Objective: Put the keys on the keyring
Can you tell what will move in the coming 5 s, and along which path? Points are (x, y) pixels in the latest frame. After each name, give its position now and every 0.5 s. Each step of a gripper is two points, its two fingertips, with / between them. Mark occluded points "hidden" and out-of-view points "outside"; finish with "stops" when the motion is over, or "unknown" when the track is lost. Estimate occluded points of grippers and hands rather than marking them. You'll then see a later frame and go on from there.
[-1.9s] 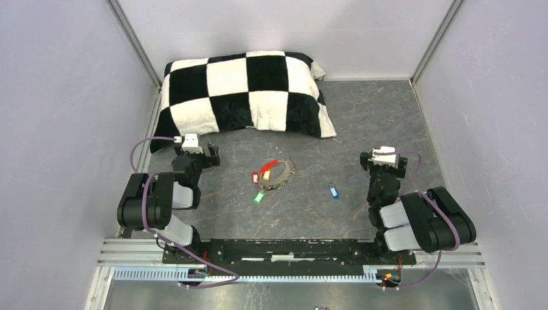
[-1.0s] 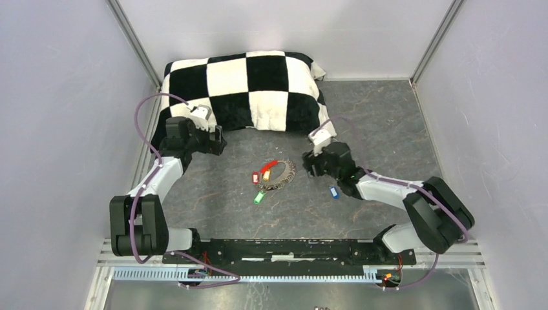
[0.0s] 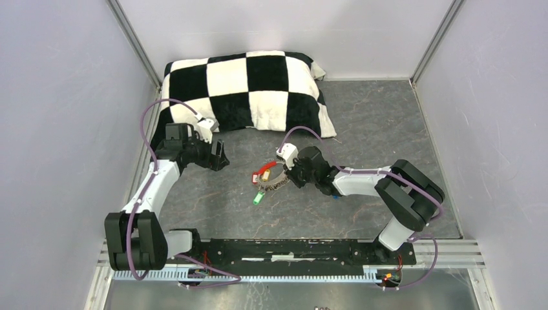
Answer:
large metal keyring with red handle and tagged keys: (273, 177) (273, 177) (273, 177) (273, 177) (272, 177) (270, 178) (268, 179) (266, 178) (264, 177) (264, 179) (259, 174)
robot's left gripper: (214, 156)/(229, 162) (228, 153)/(239, 163) (233, 157)/(241, 171) (235, 162)/(242, 177) (235, 164)/(242, 179) (235, 164)/(241, 179) (240, 168)/(244, 183) (240, 168)/(244, 183) (243, 169)/(245, 185) (257, 171)/(257, 182) (262, 168)/(262, 177)
robot's right gripper: (288, 176)/(288, 176) (281, 173)/(281, 173) (284, 180)/(288, 173) (289, 181)/(292, 177) (287, 180)/(288, 178) (286, 179)/(286, 179) (279, 174)/(282, 169) (281, 181)/(282, 179) (277, 178)/(277, 178) (274, 177)/(274, 177) (265, 172)/(265, 172)

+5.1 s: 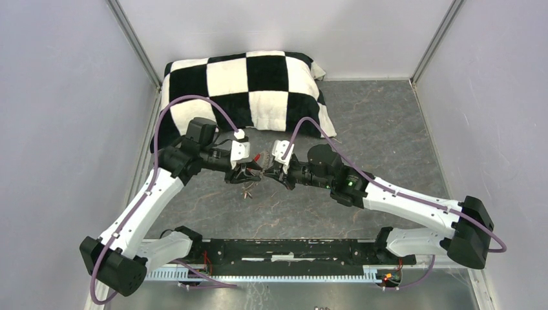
large metal keyring with red handle and tagged keys: (258, 173) (256, 176) (258, 172) (266, 182) (265, 184) (259, 184) (260, 183) (262, 184) (262, 183) (260, 180) (259, 178)
robot's left gripper: (261, 170)/(261, 179) (260, 176)/(260, 178) (260, 175)/(260, 175) (259, 176)/(259, 176) (260, 178)/(260, 178) (259, 180)/(259, 180) (258, 181)/(258, 181) (260, 179)/(260, 179) stops
robot's right gripper: (264, 172)/(264, 172) (264, 174)/(264, 174) (264, 174)/(264, 174) (265, 173)/(270, 161) (268, 173)/(273, 159) (263, 175)/(268, 163) (272, 165)/(280, 150) (274, 199)/(274, 180) (265, 191)/(266, 182) (262, 186)/(262, 180) (260, 181)/(261, 174)

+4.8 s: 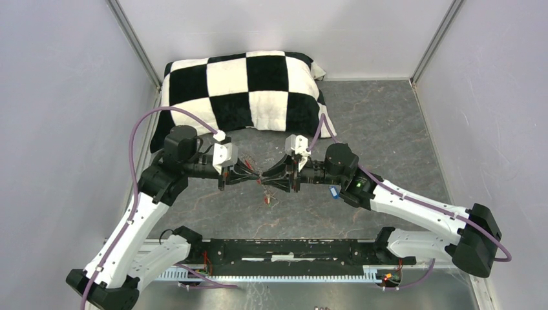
robot's right gripper: (261, 182)/(262, 176) (261, 182)/(262, 173) (267, 183)/(268, 172) (262, 180)/(263, 171) (259, 178)/(260, 173) (262, 174)/(262, 174) (263, 175)/(263, 175) (261, 176)/(261, 176) (260, 176)/(260, 176) (269, 166)/(273, 149) (267, 175)/(270, 160)

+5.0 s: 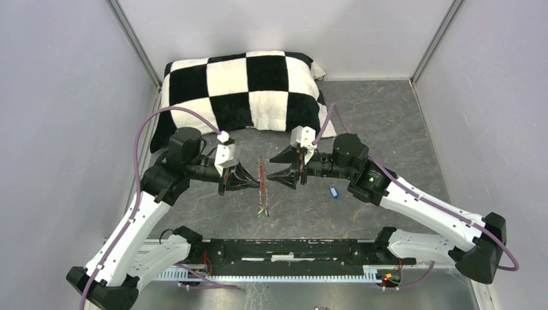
large metal keyring with red handle and tagged keys: (263, 186) (263, 189) (264, 189) (266, 184) (267, 178) (268, 175) (271, 169) (272, 174) (271, 168) (269, 171) (268, 173)
robot's left gripper: (260, 185)/(260, 185) (260, 189)/(260, 189) (261, 182)/(261, 182) (263, 169)/(263, 169) (261, 175)/(261, 175) (263, 174)/(263, 174) (268, 169)/(268, 169) (267, 168)/(267, 168) (264, 162)/(262, 182) (261, 167)/(261, 177) (265, 172)/(265, 175)
robot's right gripper: (267, 176)/(270, 161) (265, 172)/(267, 163) (272, 169)/(274, 161) (277, 155)/(281, 139) (281, 157)/(284, 141) (285, 161)/(285, 151) (273, 168)/(273, 162) (267, 164)/(267, 162) (268, 163)/(268, 163) (267, 166)/(267, 166) (265, 169)/(265, 169)

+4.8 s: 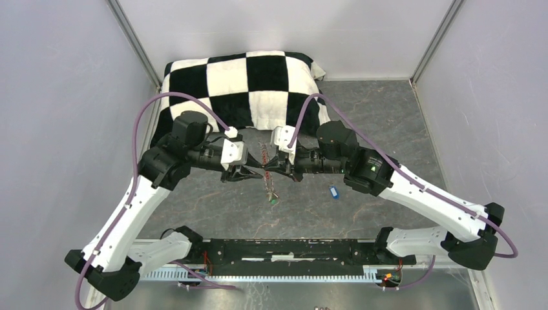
large metal keyring with red handle and tagged keys: (267, 172) (269, 176) (271, 180) (273, 180) (273, 181) (273, 177) (276, 165) (272, 170) (269, 182) (270, 180) (270, 189)
robot's left gripper: (264, 169)/(263, 176) (266, 174)/(266, 174) (269, 177)/(269, 177) (271, 178)/(271, 178) (271, 176)/(271, 176) (269, 173)/(269, 173) (271, 164)/(271, 164) (270, 167)/(270, 167) (268, 169)/(268, 169) (265, 182)/(265, 182) (267, 188)/(267, 188)
robot's right gripper: (264, 167)/(264, 167) (265, 170)/(265, 170) (274, 175)/(275, 167) (274, 174)/(275, 167) (273, 174)/(273, 169) (270, 172)/(271, 169) (276, 164)/(278, 155) (277, 154)/(278, 149) (273, 148)/(274, 145) (278, 150)/(280, 143) (270, 170)/(271, 164)

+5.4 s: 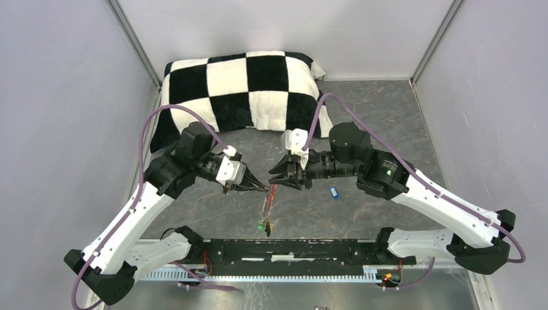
large metal keyring with red handle and tagged keys: (269, 200) (271, 186) (271, 189) (271, 191) (271, 187) stops
robot's right gripper: (269, 180)/(269, 173) (268, 187)/(268, 182) stops

